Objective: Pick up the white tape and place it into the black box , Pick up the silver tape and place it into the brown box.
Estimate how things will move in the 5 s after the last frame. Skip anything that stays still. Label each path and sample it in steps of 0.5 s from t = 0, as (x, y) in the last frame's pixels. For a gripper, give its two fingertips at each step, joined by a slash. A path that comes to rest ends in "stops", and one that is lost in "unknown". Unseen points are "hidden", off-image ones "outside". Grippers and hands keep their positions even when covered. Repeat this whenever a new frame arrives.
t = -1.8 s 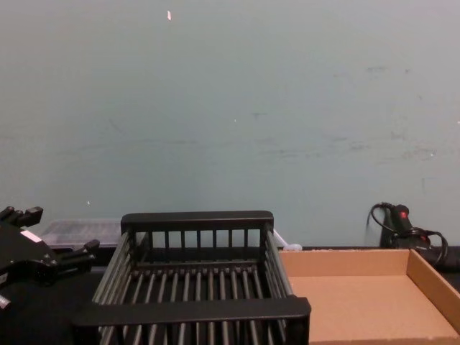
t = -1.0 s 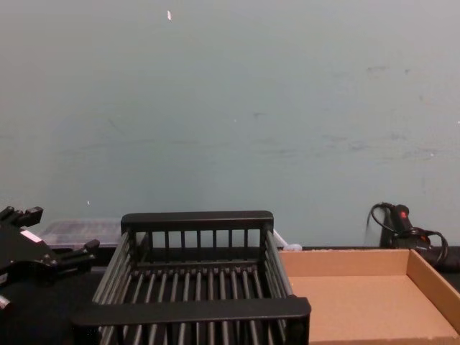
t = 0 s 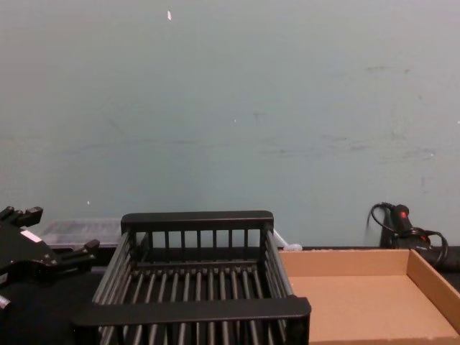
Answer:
white tape roll: hidden hidden hidden hidden (450, 314) (415, 283) (369, 254) (318, 239) (280, 238) (247, 235) (240, 248)
right gripper: outside outside outside outside outside outside (383, 231)/(389, 224) (329, 216)/(337, 209) (292, 215)/(299, 208) (259, 211)/(266, 205) (255, 210)/(263, 202)

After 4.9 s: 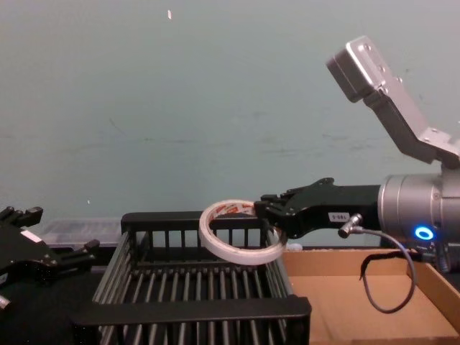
white tape roll: (243, 232) (231, 310) (234, 315) stops
right gripper: (256, 209)/(262, 203) (252, 211)/(265, 201) (244, 220)/(273, 195) (240, 224)/(278, 192) (255, 218)/(296, 188) (297, 246)/(337, 211) (349, 300)/(387, 254) (366, 336)/(404, 307) outside outside outside

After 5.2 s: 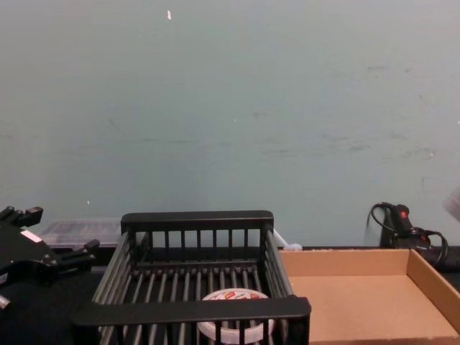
silver tape roll: hidden hidden hidden hidden hidden hidden hidden hidden (373, 329) (378, 294) (381, 275)
right gripper: outside outside outside outside outside outside outside outside (372, 314)/(383, 304) (378, 279)/(389, 271) (382, 261)/(392, 254)

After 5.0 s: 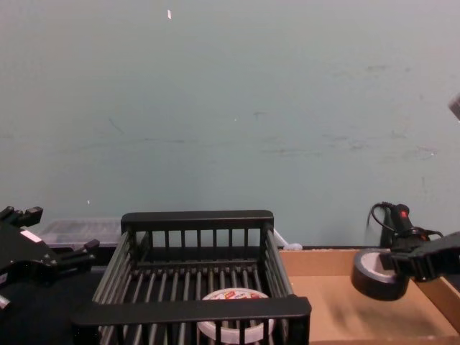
silver tape roll: (381, 275) (381, 276) (377, 300) (374, 316) stops
right gripper: (382, 261)/(392, 254) (381, 261)/(392, 253) (373, 265)/(398, 249) (370, 261)/(407, 241) (373, 253)/(417, 231) (396, 259)/(424, 239) (423, 269)/(430, 252) (445, 277)/(436, 262) stops

